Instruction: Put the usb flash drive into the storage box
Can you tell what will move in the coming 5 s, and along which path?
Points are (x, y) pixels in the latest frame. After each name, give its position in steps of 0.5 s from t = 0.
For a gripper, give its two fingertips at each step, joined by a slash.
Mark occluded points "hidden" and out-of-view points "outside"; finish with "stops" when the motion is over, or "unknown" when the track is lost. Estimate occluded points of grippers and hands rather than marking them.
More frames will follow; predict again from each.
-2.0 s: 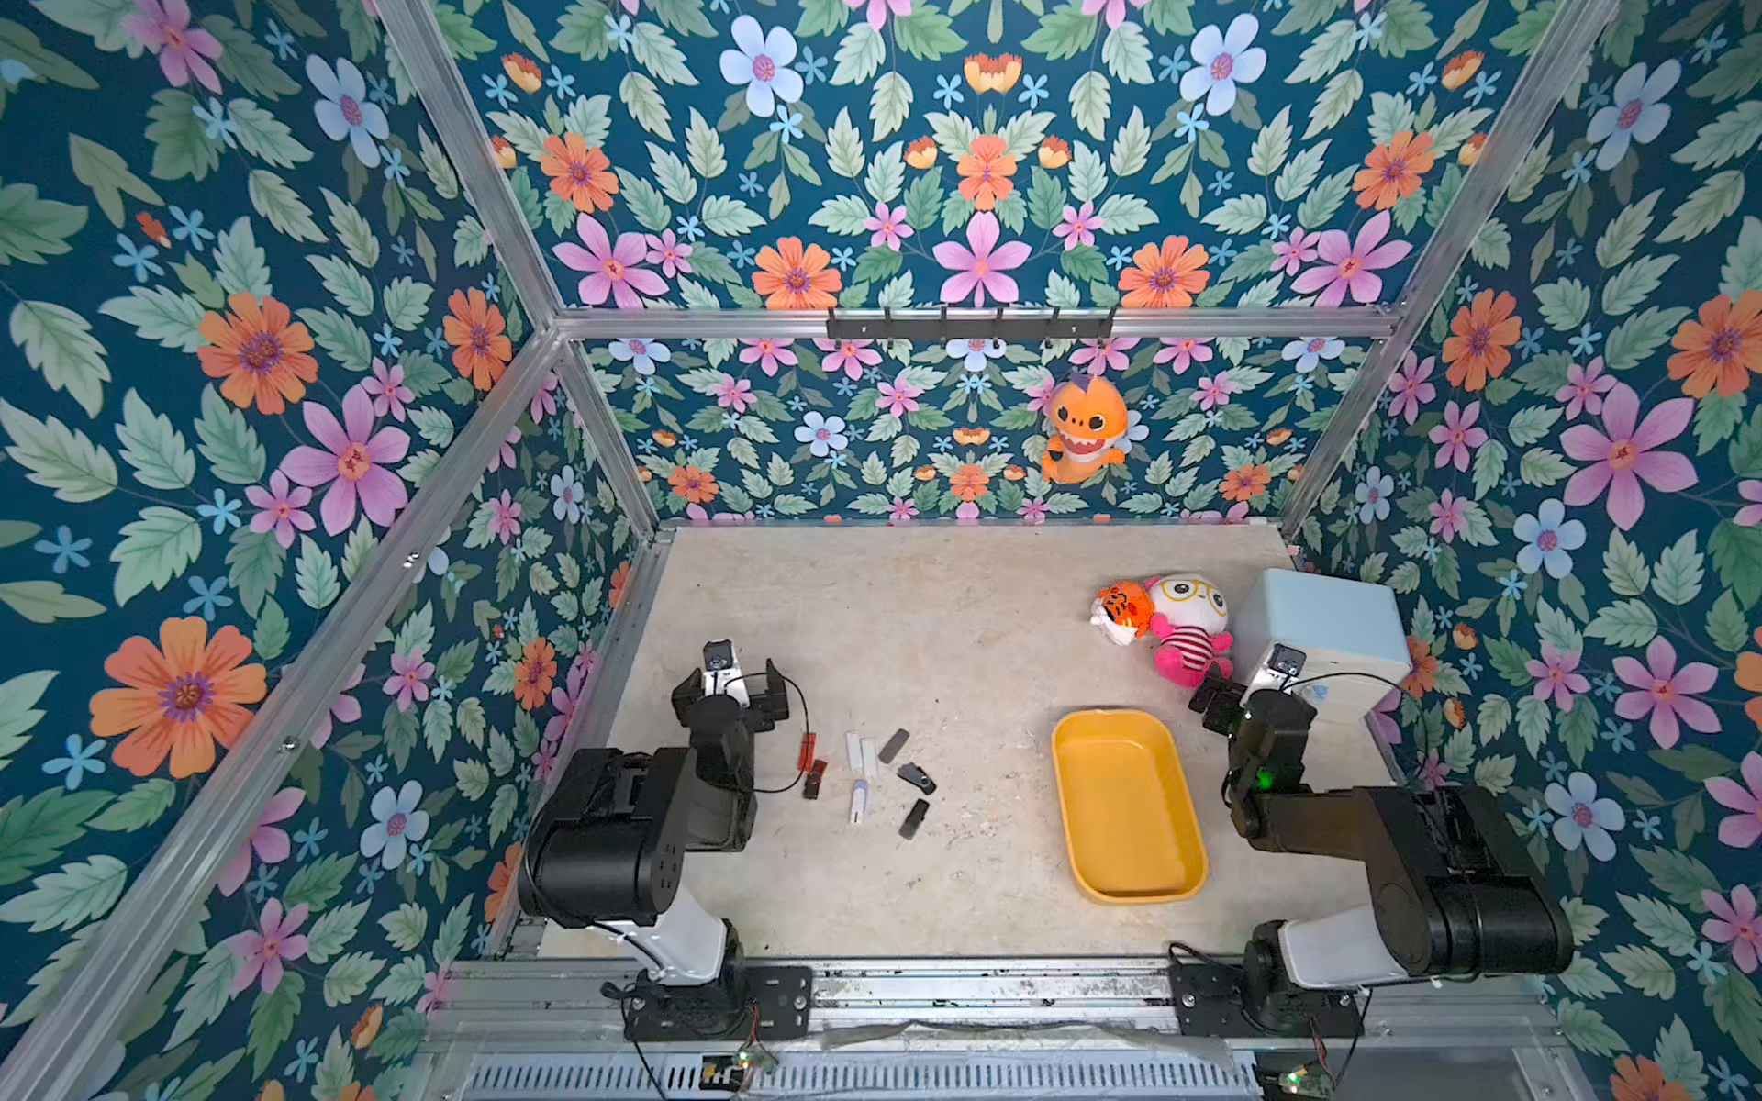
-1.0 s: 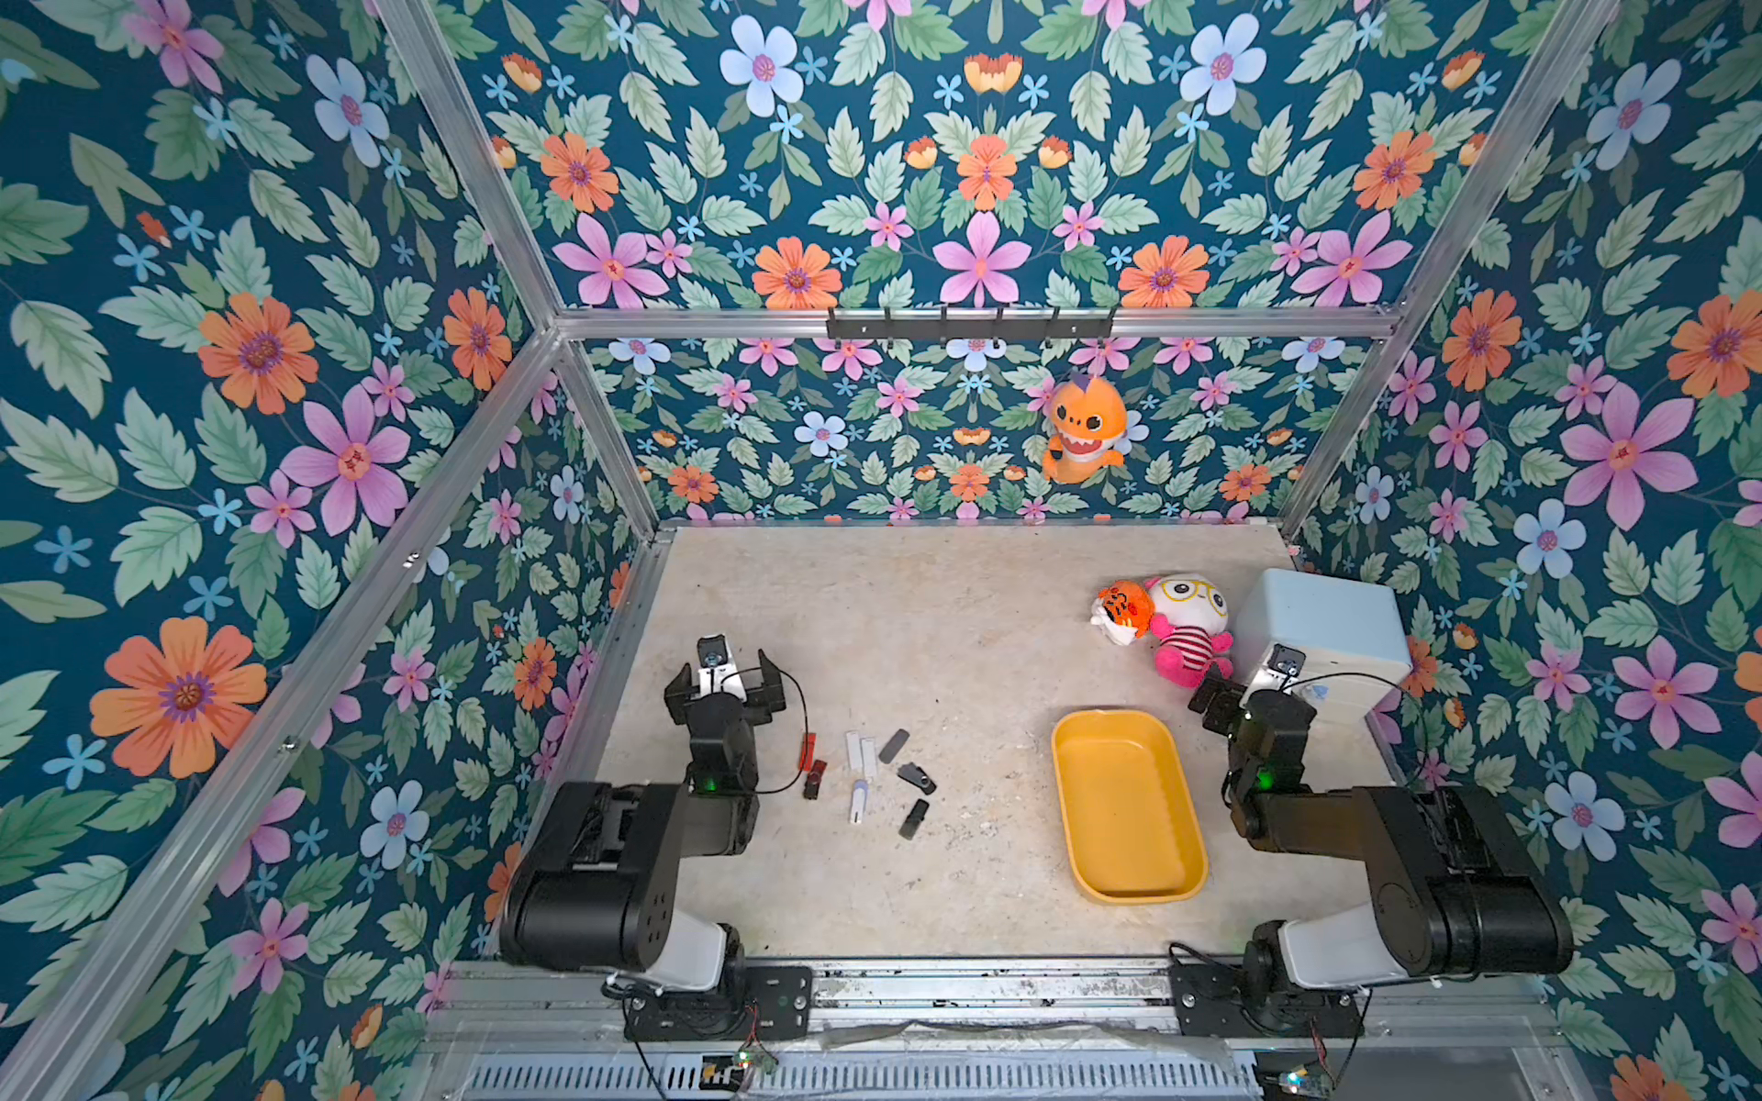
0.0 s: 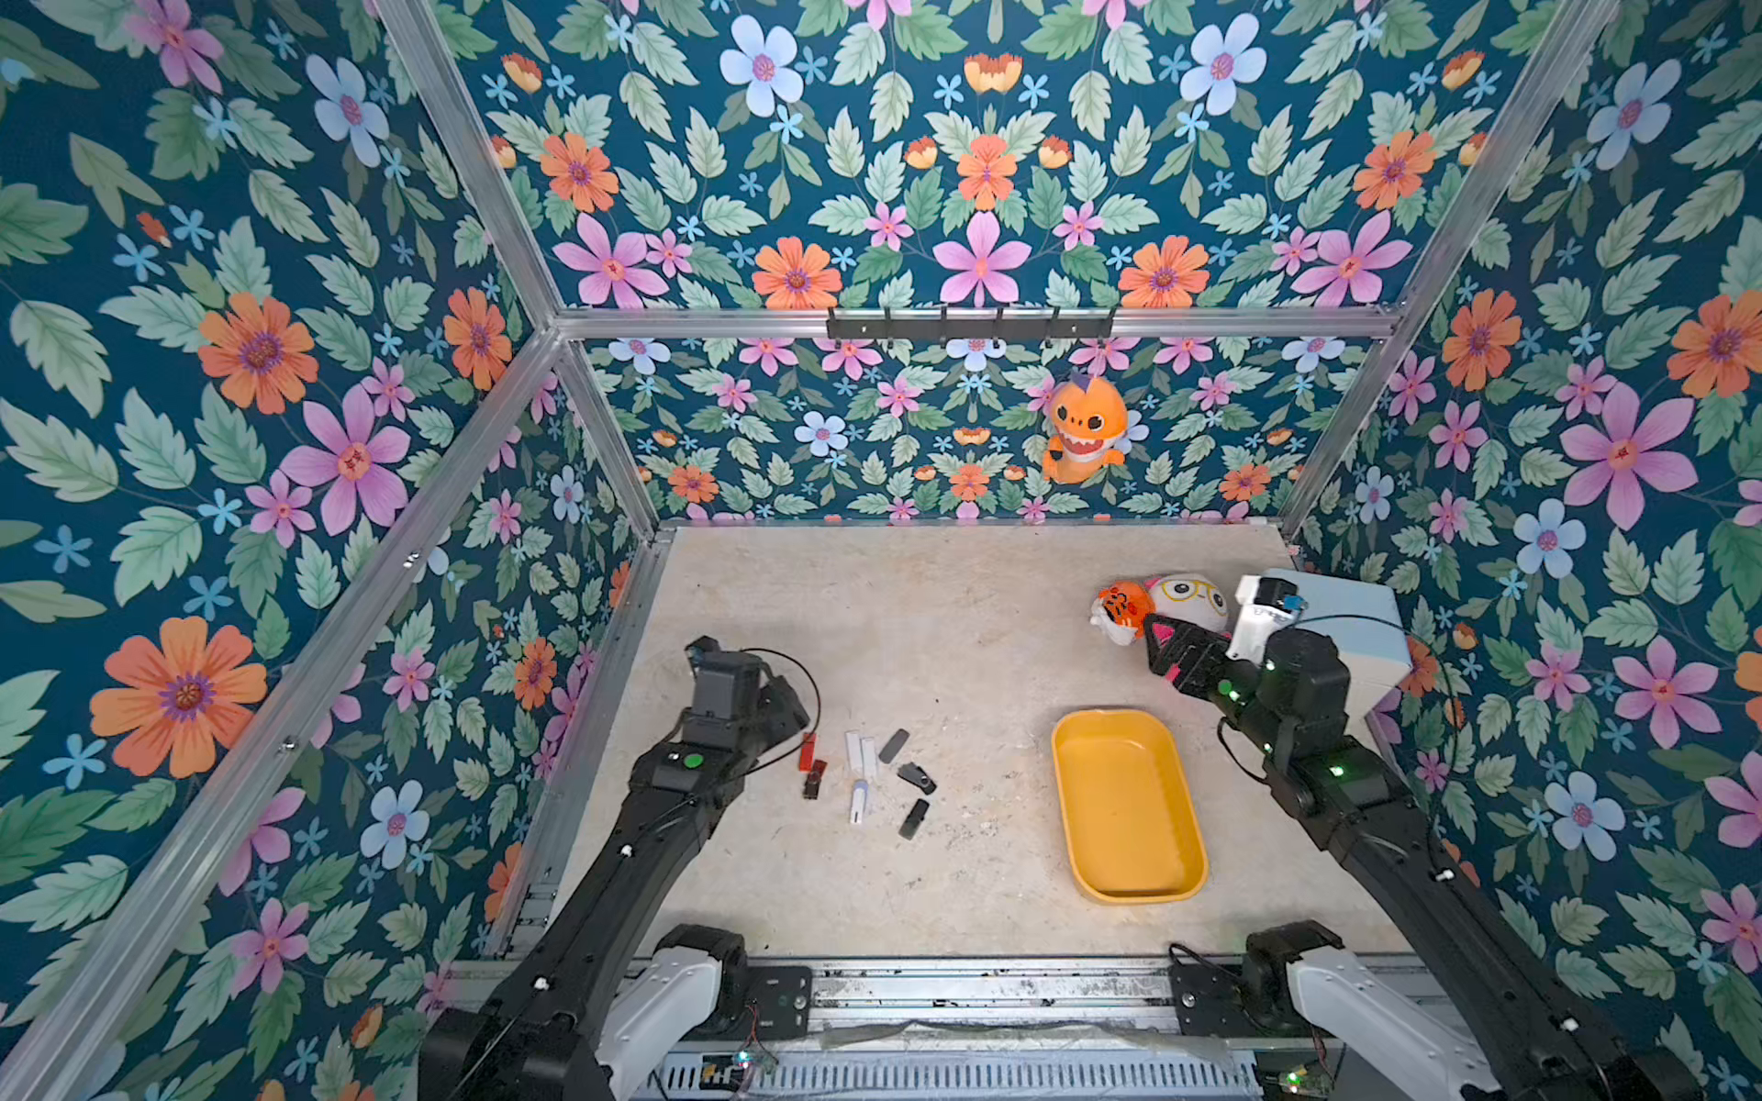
red usb flash drive: (807, 749) hidden (807, 749) hidden hidden hidden hidden hidden hidden (1129, 768) (1129, 768)
robot's left gripper: (748, 718)/(792, 692) (773, 759)/(816, 745) (780, 749)/(814, 739) (789, 757)/(811, 751) (801, 747)/(811, 744) (984, 709)/(995, 709) (1120, 758)/(1132, 760) (1123, 765)/(1134, 766) (1118, 749)/(1151, 752) (854, 691)/(887, 683) (772, 733)/(809, 726)
robot's right gripper: (1148, 618)/(1199, 637) (1085, 684)/(1141, 687) (1089, 690)/(1147, 693) (1090, 690)/(1148, 694) (1091, 691)/(1149, 695) (1146, 664)/(1208, 683) (1196, 664)/(1252, 702) (1191, 668)/(1247, 706) (1189, 660)/(1241, 696) (1032, 686)/(1081, 695) (925, 767)/(968, 749)

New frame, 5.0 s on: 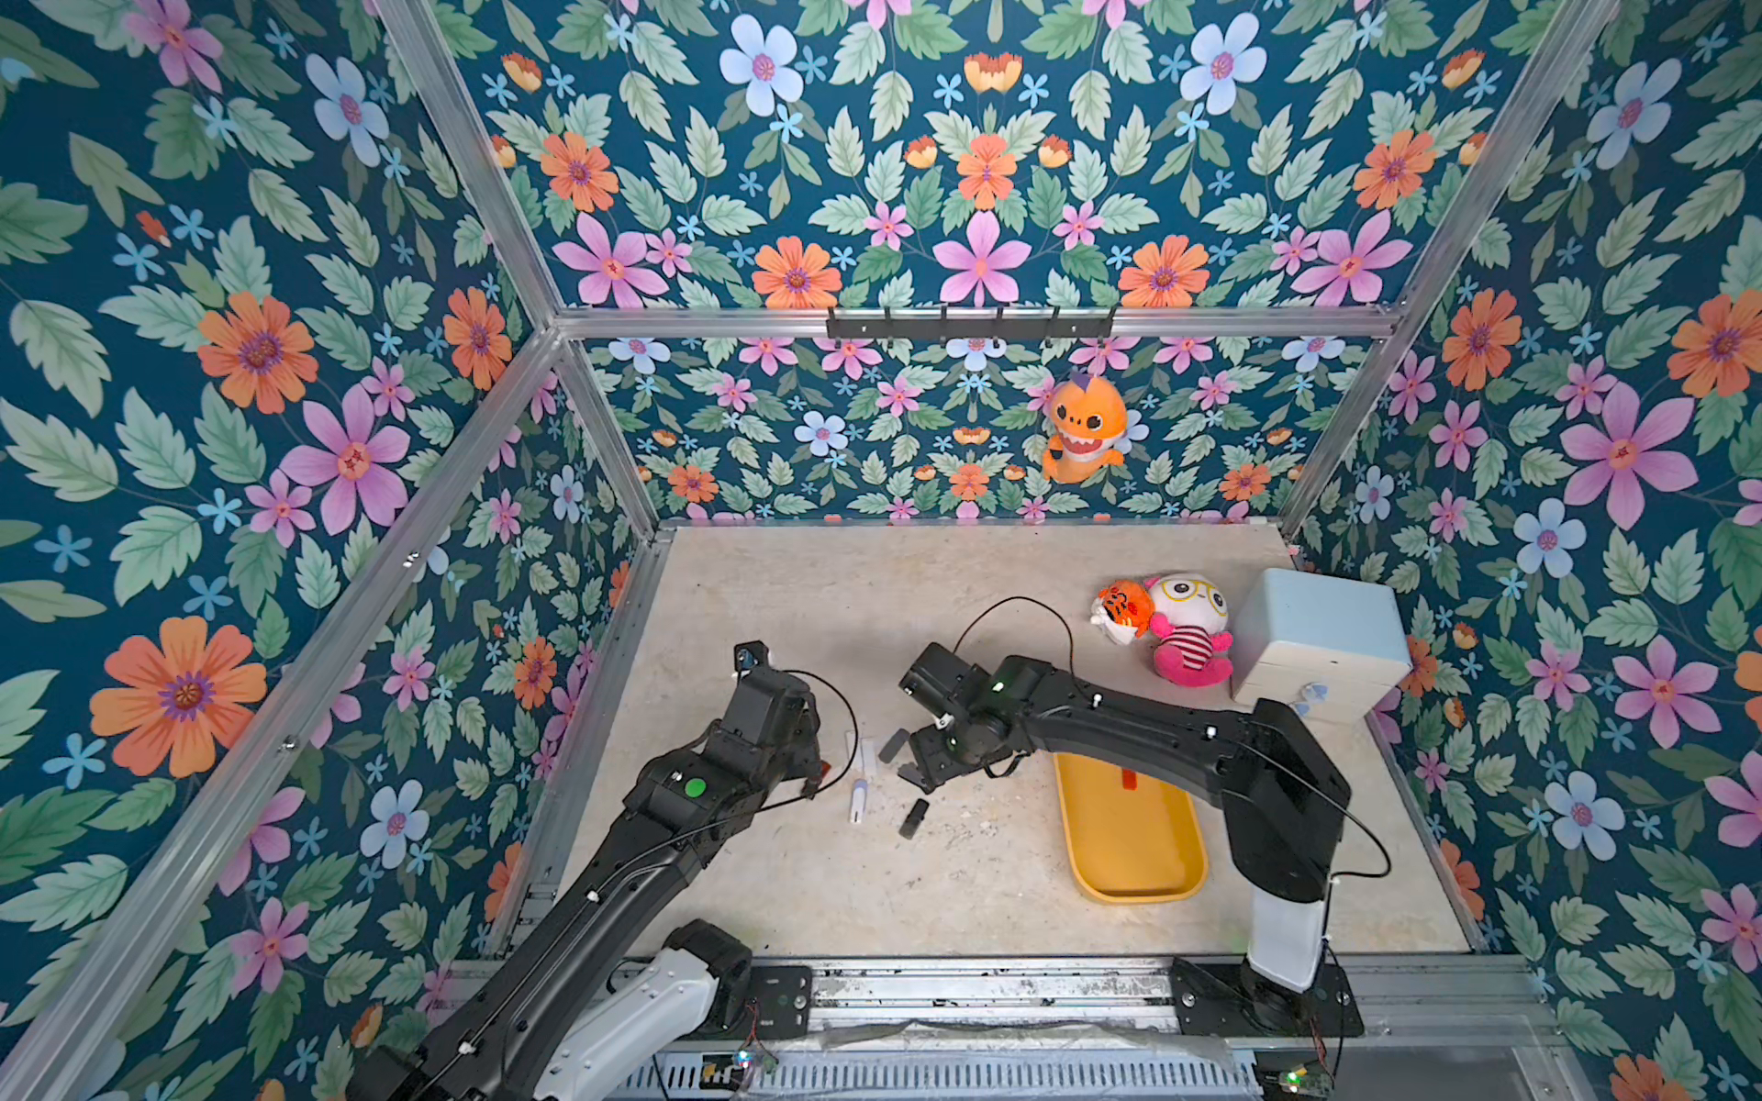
black and silver swivel usb drive: (917, 779) (917, 779) (917, 779) (917, 779) hidden hidden (1110, 768) stops
robot's left gripper: (772, 733)/(809, 726) (768, 729)/(806, 721) (768, 730)/(806, 722) (768, 730)/(807, 723) (770, 732)/(809, 725) (787, 734)/(826, 729) (805, 741)/(844, 737) (845, 762)/(883, 761) (893, 808)/(932, 817) (896, 823)/(923, 830) (912, 818)/(924, 820)
robot's right gripper: (925, 767)/(968, 749) (903, 788)/(937, 770) (905, 794)/(936, 777) (921, 785)/(932, 779) (940, 747)/(952, 742) (1102, 767)/(1115, 767) (1101, 773)/(1113, 773) (1097, 761)/(1126, 763) (1125, 733)/(1158, 737) stops

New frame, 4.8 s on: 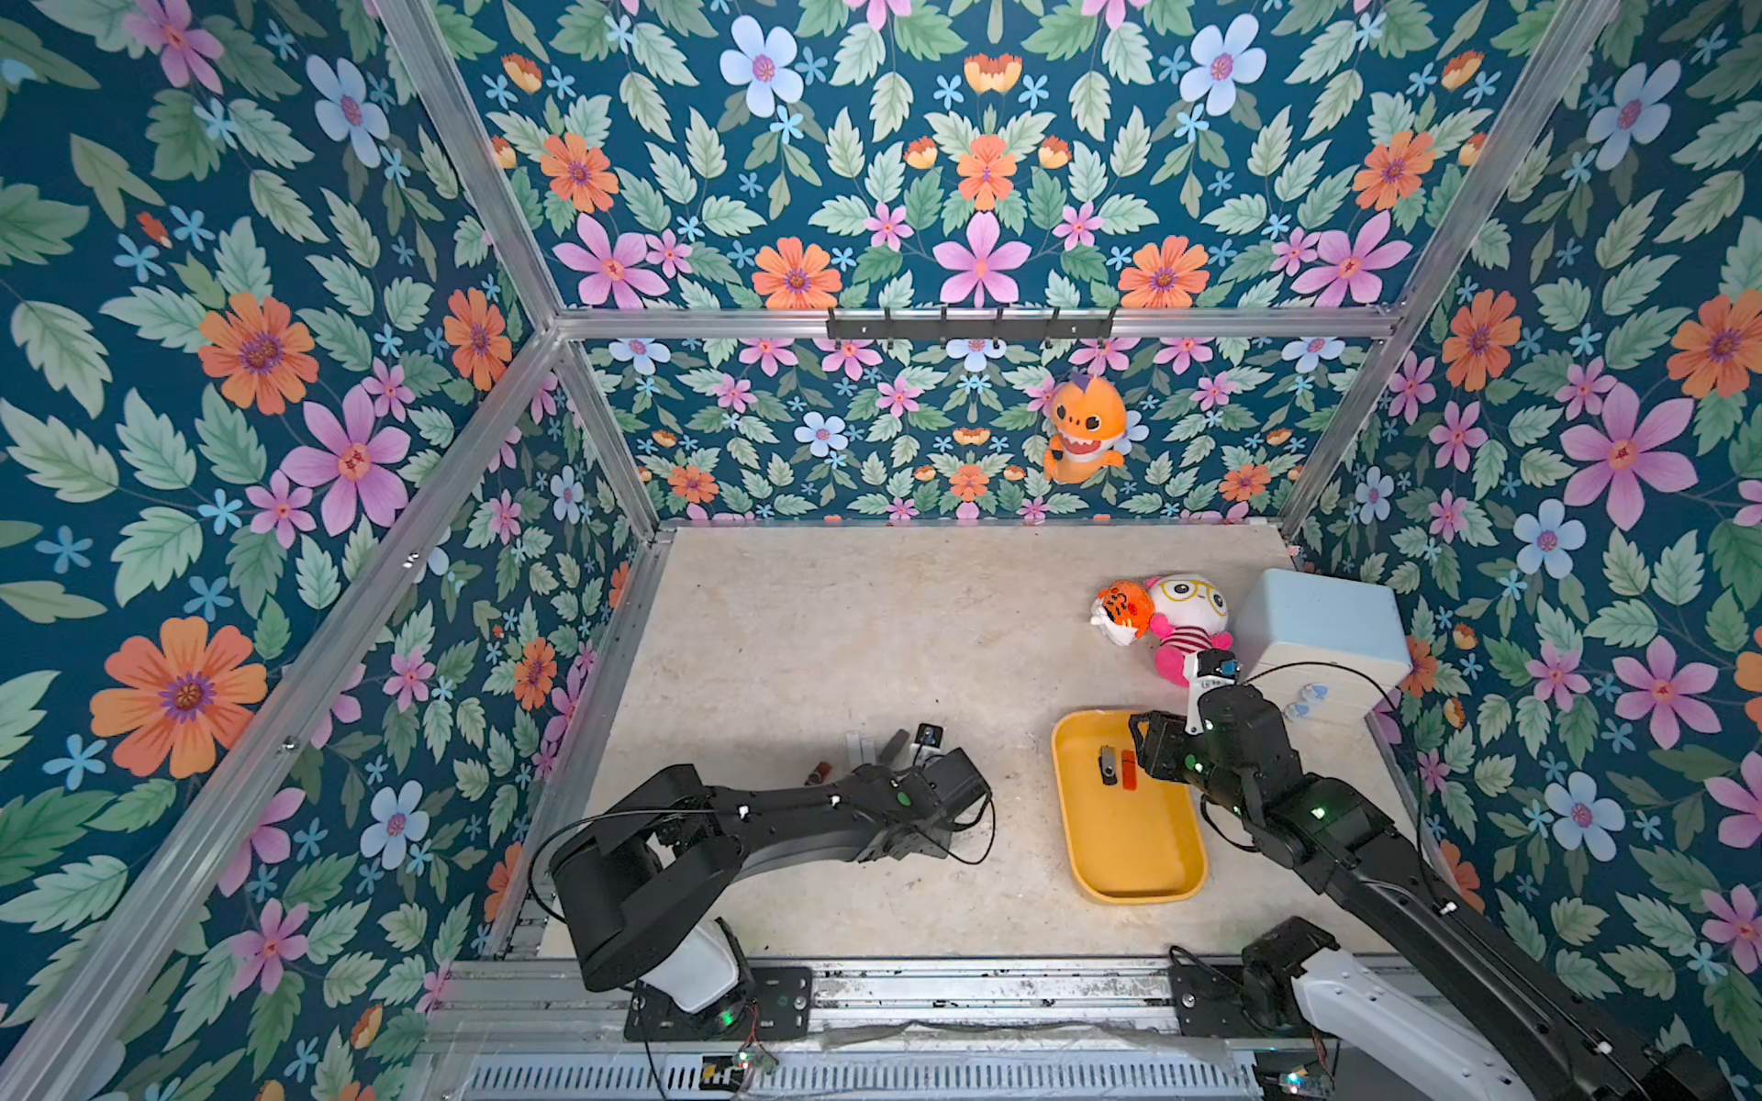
robot's left gripper: (907, 819)/(926, 824) (921, 808)/(933, 811) (1096, 762)/(1110, 764) (1105, 767)/(1118, 767) (1079, 769)/(1091, 768) (1077, 769)/(1105, 767) (1064, 722)/(1096, 720) (766, 728)/(806, 713) (700, 736)/(743, 719) stops
robot's right gripper: (1129, 721)/(1162, 727) (1129, 721)/(1161, 727) (1182, 706)/(1216, 717) (1209, 712)/(1244, 725) (1208, 714)/(1243, 728) (1205, 715)/(1241, 728) (1188, 695)/(1223, 707) (1012, 688)/(1047, 692) (831, 749)/(868, 744) (808, 771)/(847, 767) (798, 780)/(834, 777)

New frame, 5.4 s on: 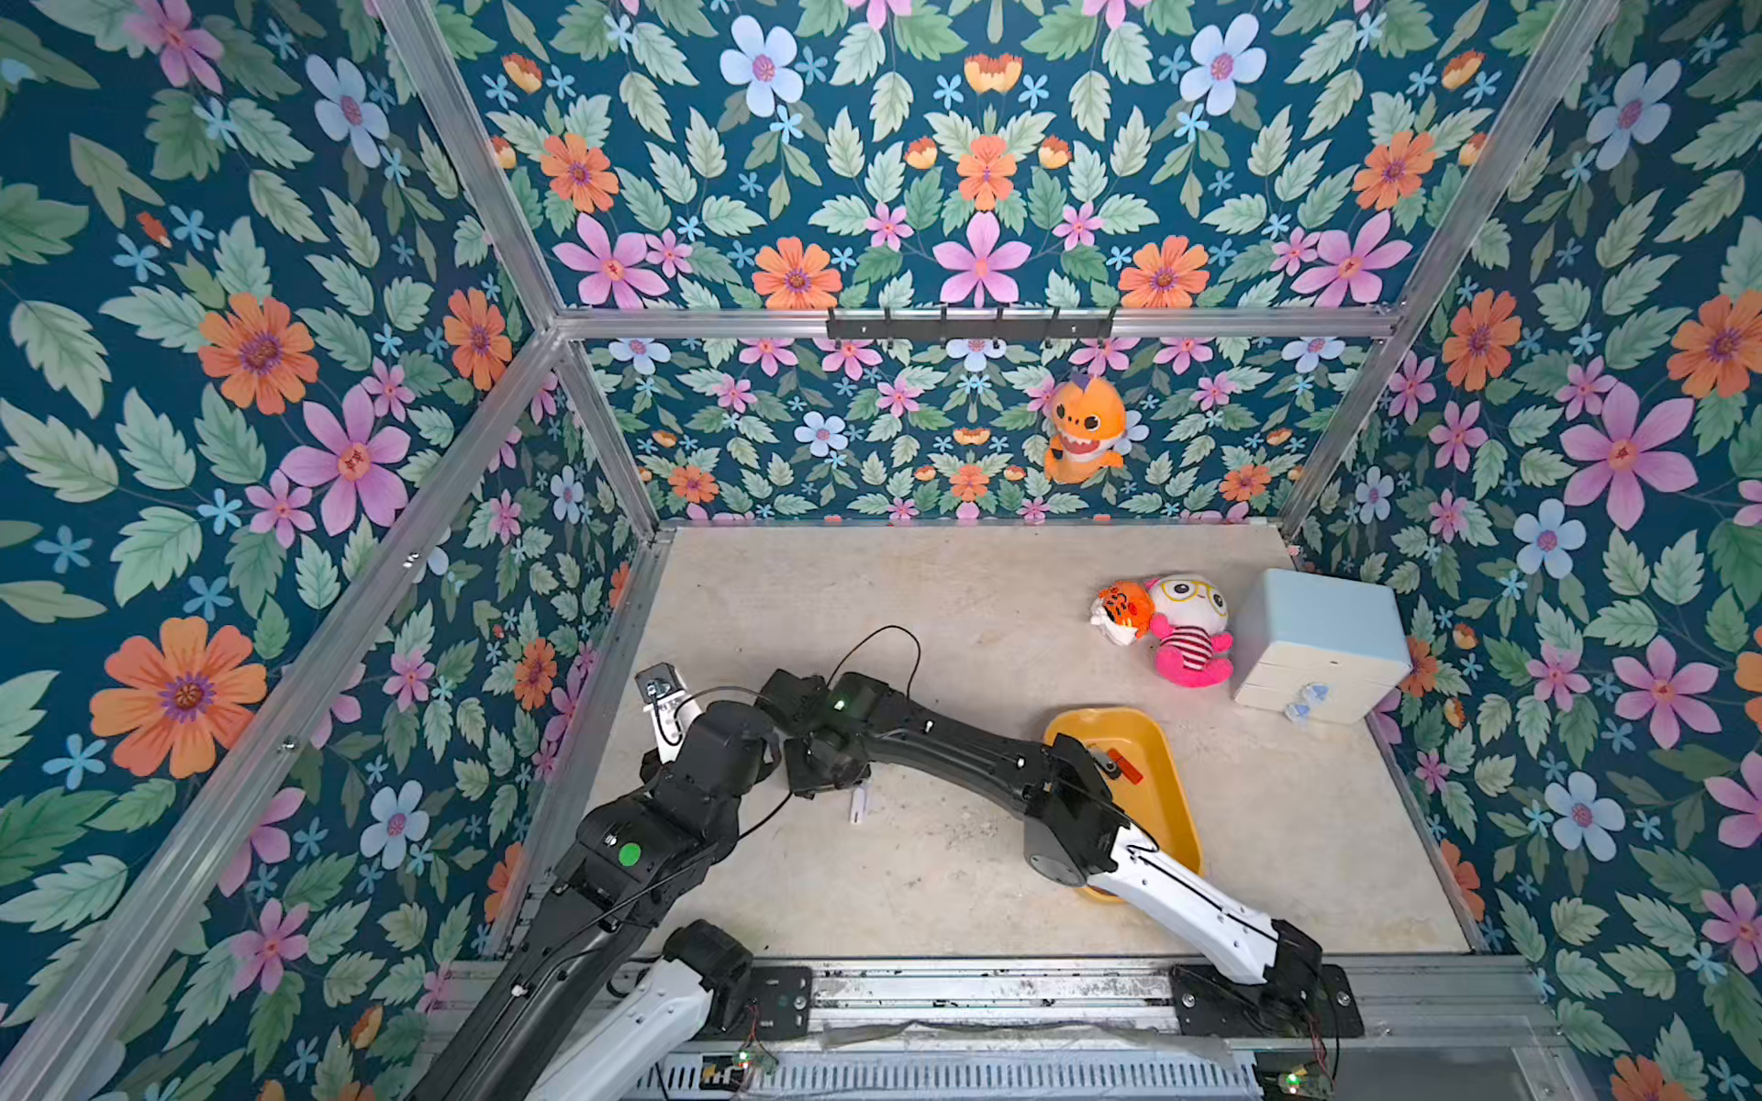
robot's left gripper: (689, 740)/(733, 721) (692, 740)/(736, 721) (695, 740)/(738, 721) (701, 739)/(744, 721) (706, 739)/(749, 723) (709, 739)/(752, 723) (711, 739)/(754, 724) (722, 736)/(765, 722) (864, 754)/(901, 756) (885, 740)/(919, 744) (886, 747)/(914, 751)
robot's right gripper: (808, 787)/(835, 782) (818, 782)/(835, 778) (840, 765)/(847, 762) (1026, 734)/(1034, 734) (1085, 799)/(1093, 800) (1062, 782)/(1070, 783) (1059, 782)/(1072, 782) (1067, 767)/(1090, 767) (1120, 755)/(1143, 756) stops

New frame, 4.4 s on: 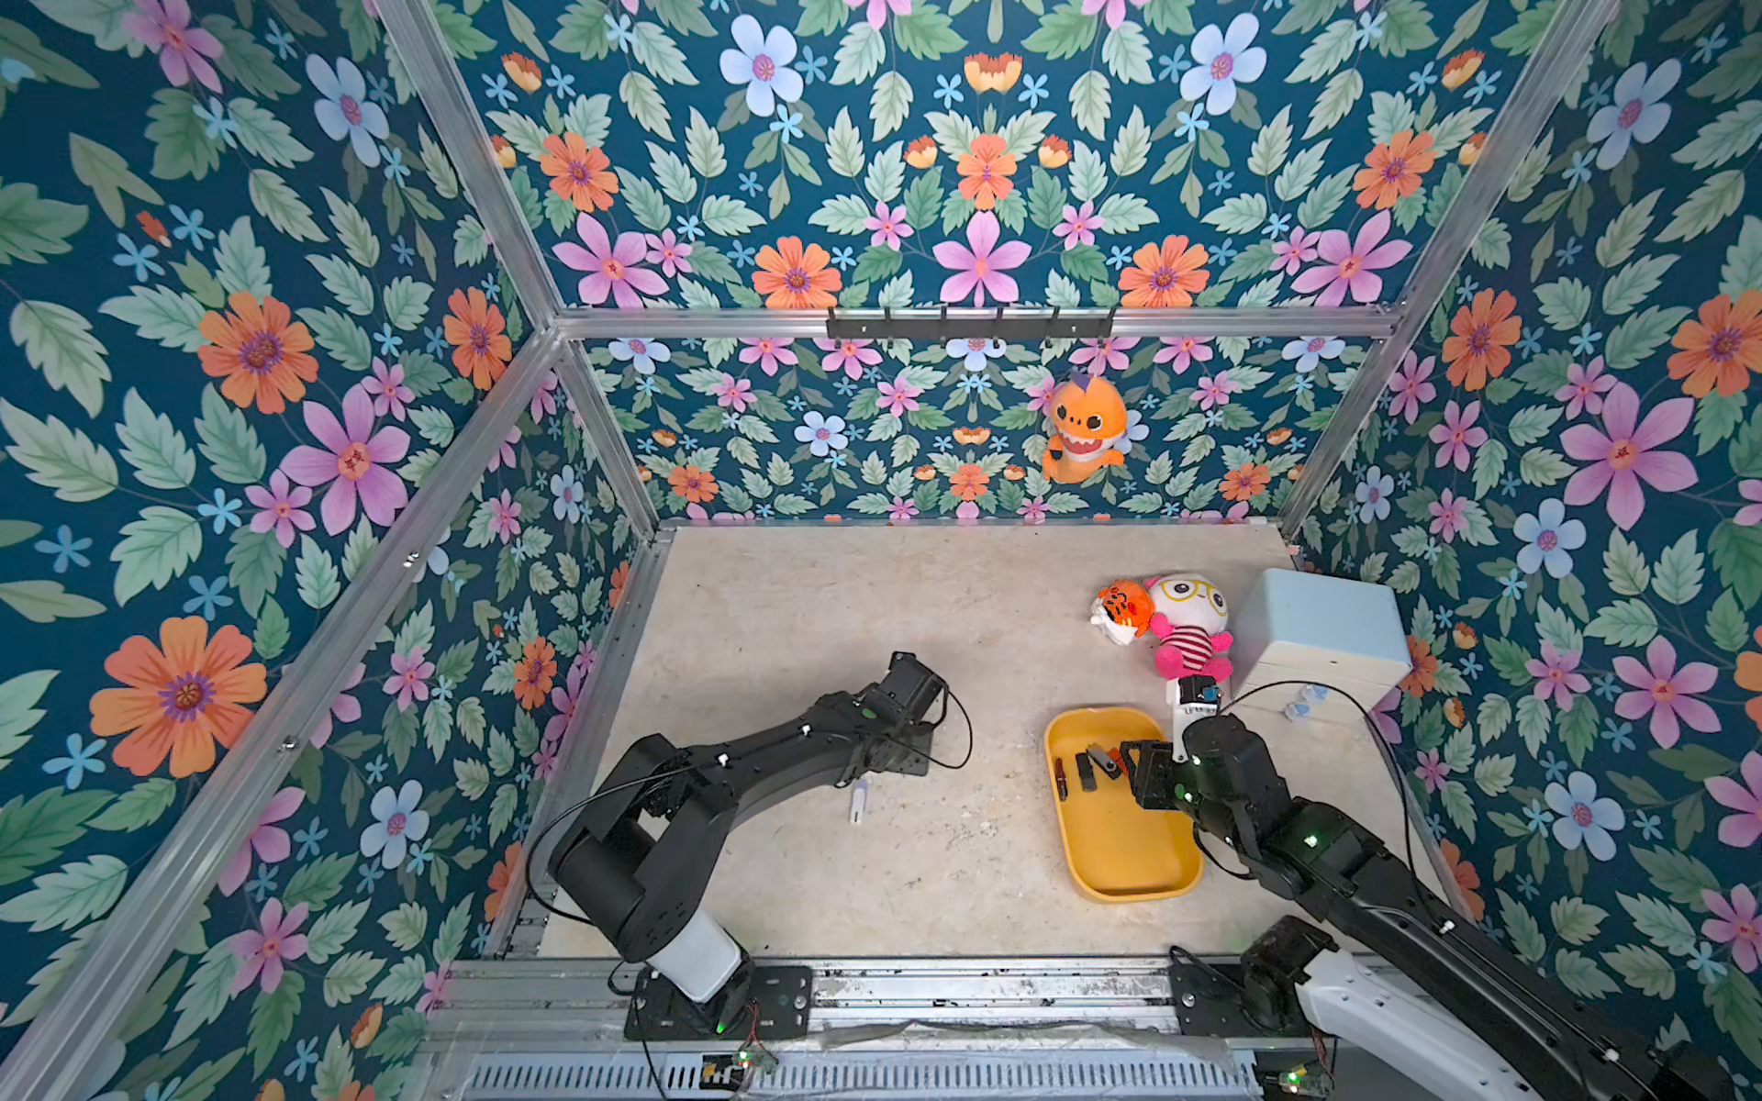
robot's left gripper: (886, 743)/(921, 747) (885, 746)/(916, 751) (894, 746)/(903, 748) (940, 729)/(951, 730) (1100, 772)/(1112, 772) (1144, 815)/(1156, 814) (1150, 815)/(1182, 811) (969, 726)/(1006, 718) (739, 718)/(792, 703) stops
robot's right gripper: (1120, 749)/(1146, 750) (1116, 749)/(1143, 750) (1113, 747)/(1140, 748) (1119, 743)/(1146, 744) (1227, 708)/(1258, 729) (1218, 723)/(1244, 746) (1212, 722)/(1238, 745) (1185, 686)/(1209, 707) (955, 693)/(989, 697) (862, 762)/(895, 756) (860, 777)/(891, 768)

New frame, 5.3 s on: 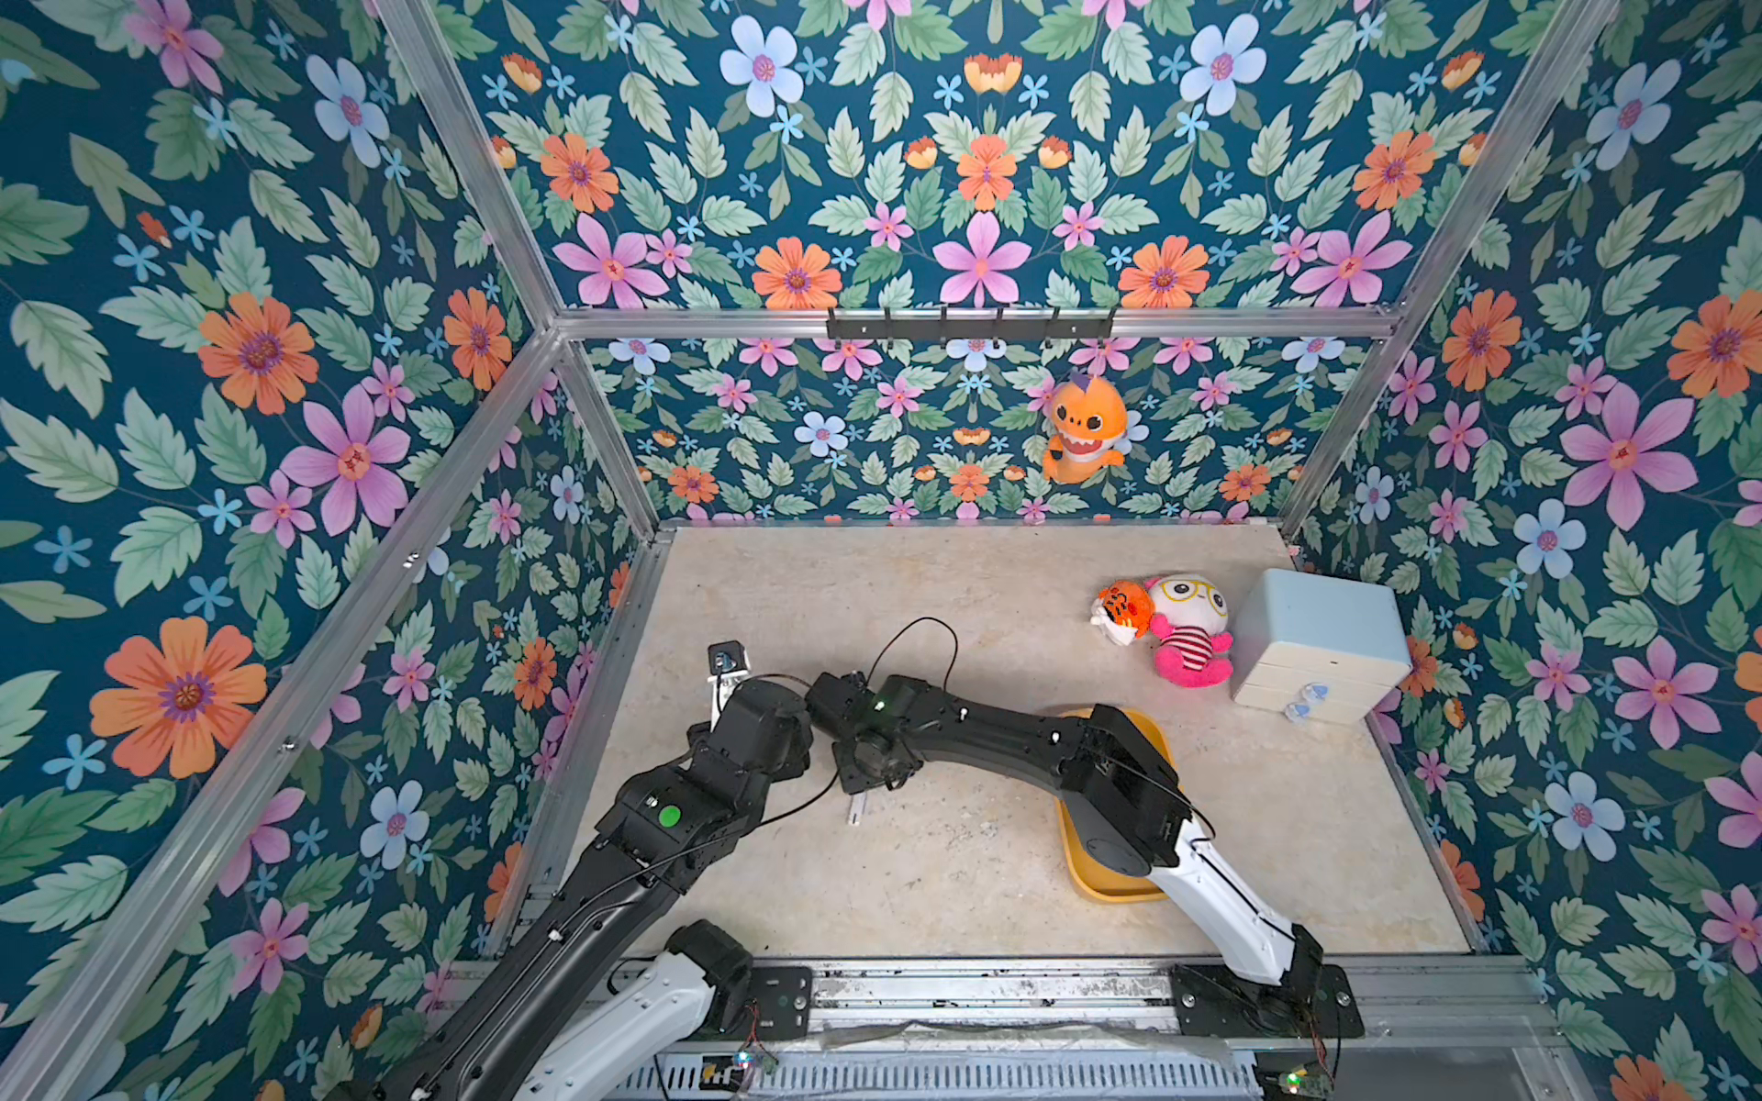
robot's left gripper: (734, 726)/(789, 715) (735, 726)/(789, 715) (735, 726)/(790, 715) (737, 726)/(792, 716) (740, 727)/(794, 718) (745, 730)/(799, 720) (763, 733)/(815, 726) (812, 795)/(854, 787) (846, 803)/(875, 799) (857, 806)/(869, 805) (1001, 765)/(1013, 765)
robot's right gripper: (858, 773)/(887, 764) (870, 767)/(893, 759) (872, 755)/(889, 750) (896, 739)/(908, 736) (1095, 745)/(1109, 746) (1127, 825)/(1140, 826) (1115, 818)/(1145, 821) (1116, 796)/(1147, 799) (1114, 794)/(1146, 797) (1114, 795)/(1146, 798) (1139, 761)/(1171, 767)

